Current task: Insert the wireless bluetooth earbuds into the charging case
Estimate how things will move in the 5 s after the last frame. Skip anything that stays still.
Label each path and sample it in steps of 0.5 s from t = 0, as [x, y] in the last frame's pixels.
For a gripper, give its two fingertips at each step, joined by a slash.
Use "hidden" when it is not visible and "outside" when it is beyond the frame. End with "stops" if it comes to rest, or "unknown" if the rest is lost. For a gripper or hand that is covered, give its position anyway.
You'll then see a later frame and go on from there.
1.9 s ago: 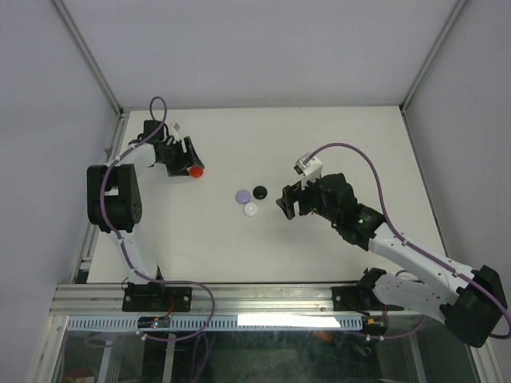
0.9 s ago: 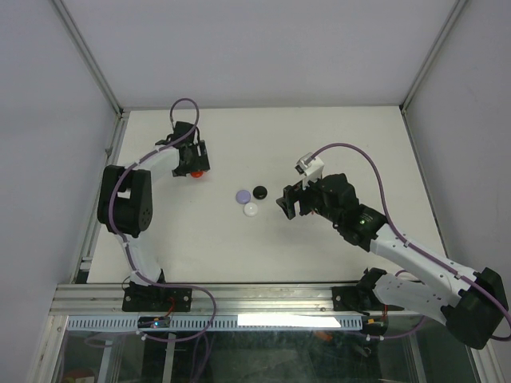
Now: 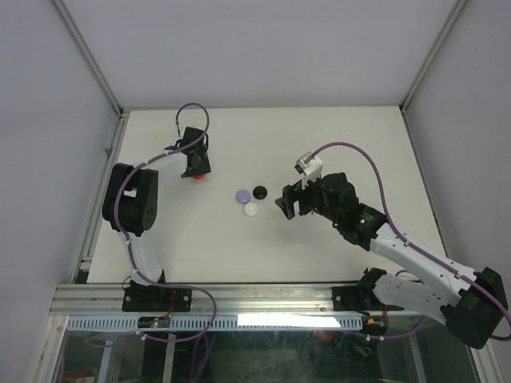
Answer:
red charging case: [197, 173] hidden [232, 179] [243, 184] [249, 186] [251, 189] [257, 196] [260, 205] stops
robot's left gripper: [193, 174]/[205, 172] [208, 176]/[222, 175] [225, 177]/[238, 181] [243, 179]/[254, 190] [247, 179]/[258, 191] [245, 180]/[258, 195] [248, 193]/[259, 212] [256, 200]/[261, 216] [261, 206]/[262, 218] [262, 205]/[263, 216] [262, 207]/[263, 213]
robot's right gripper: [276, 200]/[294, 187] [269, 193]/[288, 182] [257, 178]/[276, 170] [248, 182]/[262, 176] [248, 185]/[255, 182] [250, 187]/[253, 185] [257, 194]/[259, 191] [262, 205]/[262, 200] [262, 212]/[262, 208] stops

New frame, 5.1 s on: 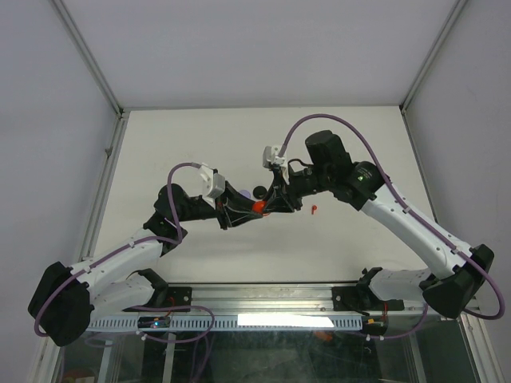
red charging case: [260, 208] [258, 209] [256, 209] [256, 209] [256, 211] [257, 214] [253, 213] [246, 207] [241, 203] stops
robot's left gripper: [262, 207]/[263, 213] [258, 213]/[258, 220] [257, 207]/[258, 213] [258, 209]/[259, 215] [258, 211]/[258, 217] [258, 215]/[258, 221] [257, 217]/[257, 223] [244, 210]/[246, 215] [241, 205]/[244, 210] stops
robot's right gripper: [262, 209]/[262, 204] [265, 207]/[267, 195] [263, 213]/[264, 192] [259, 212]/[262, 190] [260, 211]/[263, 190] [262, 210]/[266, 189] [263, 207]/[268, 185] [276, 185]/[292, 171] [301, 194]/[319, 192] [309, 203]/[322, 203] [311, 206]/[320, 206]

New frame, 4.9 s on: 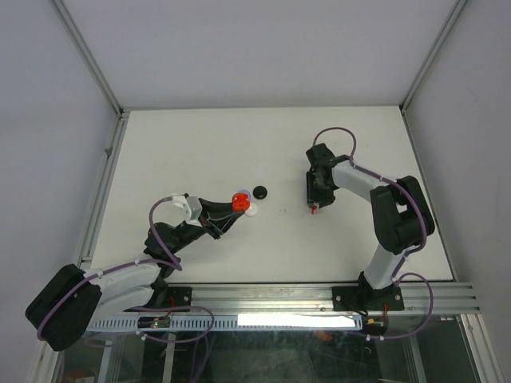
red charging case: [240, 202] [240, 202] [240, 201] [238, 196] [242, 191] [245, 187] stops
red earbud: [314, 210] [314, 210] [313, 207] [303, 191] [284, 177] [263, 182] [250, 187] [249, 187] [247, 187] stops
robot's left gripper: [241, 205]/[243, 209] [241, 205]/[243, 210] [241, 205]/[243, 209] [238, 199]/[241, 204] [242, 193]/[245, 198] [245, 188]/[248, 193] stops
robot's right gripper: [311, 206]/[320, 206] [312, 206]/[319, 206] [313, 208]/[316, 208] [301, 187]/[305, 187] [283, 166]/[287, 164] [259, 180]/[262, 177] [247, 185]/[249, 182] [248, 183]/[251, 180] [246, 181]/[249, 179] [245, 183]/[248, 181] [240, 188]/[251, 178]

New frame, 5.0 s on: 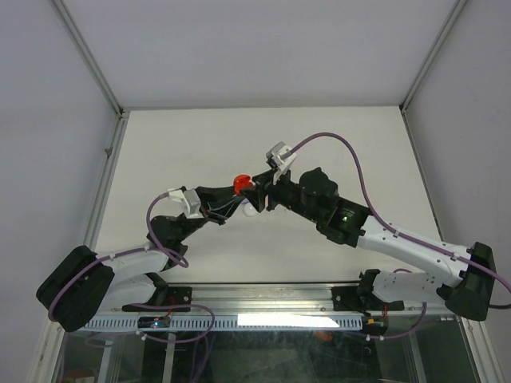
red charging case: [243, 184] [233, 187] [231, 192] stops
red earbud: [244, 188] [234, 191] [232, 195] stops
red earbud: hidden hidden [326, 188] [326, 188] [326, 188] hidden hidden hidden hidden hidden [295, 204]
robot's left gripper: [244, 187]/[247, 192] [234, 190]/[238, 194] [231, 195]/[234, 199] stops
robot's right gripper: [241, 188]/[252, 178] [263, 171]/[282, 161] [307, 166]/[326, 165] [318, 178]/[328, 178] [320, 185]/[327, 184] [321, 186]/[325, 186] [294, 200]/[296, 199] [287, 216]/[292, 212] [296, 208]/[302, 203] [302, 204]/[311, 198] [294, 196]/[304, 193]

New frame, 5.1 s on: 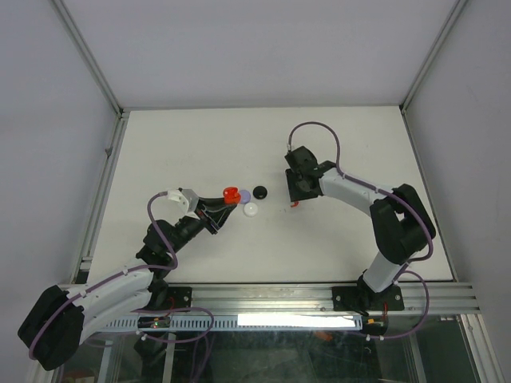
red charging case: [232, 195] [233, 196] [234, 197] [234, 194] [237, 193] [240, 195] stops
robot's left gripper: [232, 199]/[235, 202] [232, 199]/[236, 203] [234, 200]/[237, 204] [234, 198]/[238, 202] [237, 196]/[240, 200] [241, 200]/[244, 206] stops
robot's right gripper: [295, 198]/[303, 196] [294, 202]/[299, 201] [294, 201]/[297, 200] [283, 186]/[286, 184] [257, 181]/[260, 178] [239, 196]/[241, 192] [239, 195]/[241, 192] [238, 197]/[240, 193] [237, 199]/[239, 195] [231, 204]/[239, 191] [243, 192]/[256, 172]

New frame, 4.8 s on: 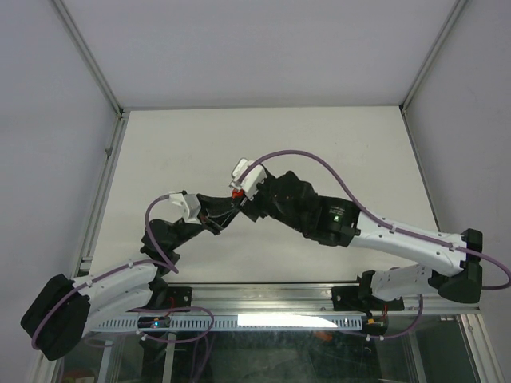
red charging case: [239, 195] [244, 197] [248, 198] [248, 199] [248, 199] [246, 194] [246, 194] [249, 201] [249, 202] [246, 201] [231, 208]
robot's left gripper: [240, 198]/[243, 203] [246, 204]/[248, 209] [248, 198]/[251, 203] [249, 200]/[251, 205] [248, 199]/[250, 204] [245, 196]/[248, 201] [246, 195]/[249, 200] [248, 203]/[251, 209] [250, 203]/[252, 208] [245, 203]/[248, 205] [230, 215]/[233, 214]
robot's right gripper: [236, 197]/[248, 180] [245, 194]/[257, 175] [243, 192]/[258, 175] [241, 191]/[258, 176] [242, 191]/[259, 175] [245, 190]/[262, 175] [247, 190]/[255, 181] [247, 199]/[256, 185] [250, 211]/[252, 196] [260, 194]/[271, 180] [283, 189]/[301, 178]

